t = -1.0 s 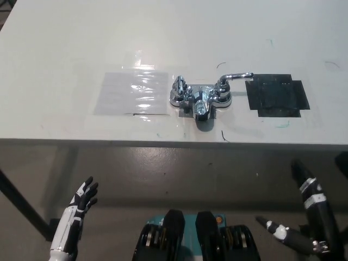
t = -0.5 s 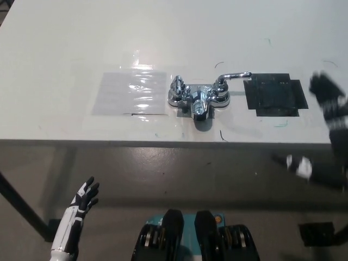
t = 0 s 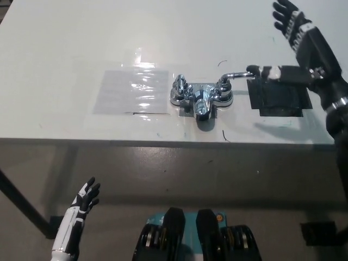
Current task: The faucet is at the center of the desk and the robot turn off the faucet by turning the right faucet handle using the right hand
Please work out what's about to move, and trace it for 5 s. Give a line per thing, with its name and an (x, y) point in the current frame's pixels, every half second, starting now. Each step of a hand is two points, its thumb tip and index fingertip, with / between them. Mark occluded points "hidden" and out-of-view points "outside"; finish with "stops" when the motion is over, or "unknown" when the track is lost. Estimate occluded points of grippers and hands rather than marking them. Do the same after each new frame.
left robot hand: (98, 191)/(94, 177) (100, 191)/(96, 178) (102, 192)/(98, 178) (104, 192)/(99, 179) (104, 192)/(101, 178) (100, 199)/(102, 178) (104, 199)/(102, 178) (105, 199)/(103, 178) stops
right robot hand: (247, 69)/(277, 0) (238, 57)/(259, 1) (233, 59)/(250, 10) (229, 76)/(246, 30) (222, 67)/(240, 29) (217, 57)/(237, 25) (222, 63)/(240, 31) (226, 70)/(243, 38) (220, 73)/(237, 41) (214, 80)/(229, 46) (215, 99)/(220, 59)

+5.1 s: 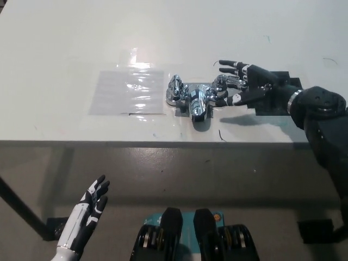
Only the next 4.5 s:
chrome faucet lever handle: (228, 83) (223, 84) (221, 85) (219, 86) (218, 86) (225, 86) (223, 86) stops
left robot hand: (106, 196)/(104, 175) (105, 196)/(104, 175) (105, 197)/(104, 176) (105, 197)/(104, 177) (104, 197)/(102, 177) (101, 198)/(99, 177) (99, 200)/(98, 179) (96, 198)/(96, 176) (91, 194)/(95, 173) (90, 194)/(94, 172)
right robot hand: (215, 104)/(219, 62) (210, 105)/(220, 64) (199, 102)/(223, 64) (190, 104)/(222, 66) (186, 104)/(222, 57) (208, 61)/(262, 10) (266, 61)/(340, 39) (278, 172)/(337, 165) (269, 230)/(318, 180) (266, 231)/(311, 184)

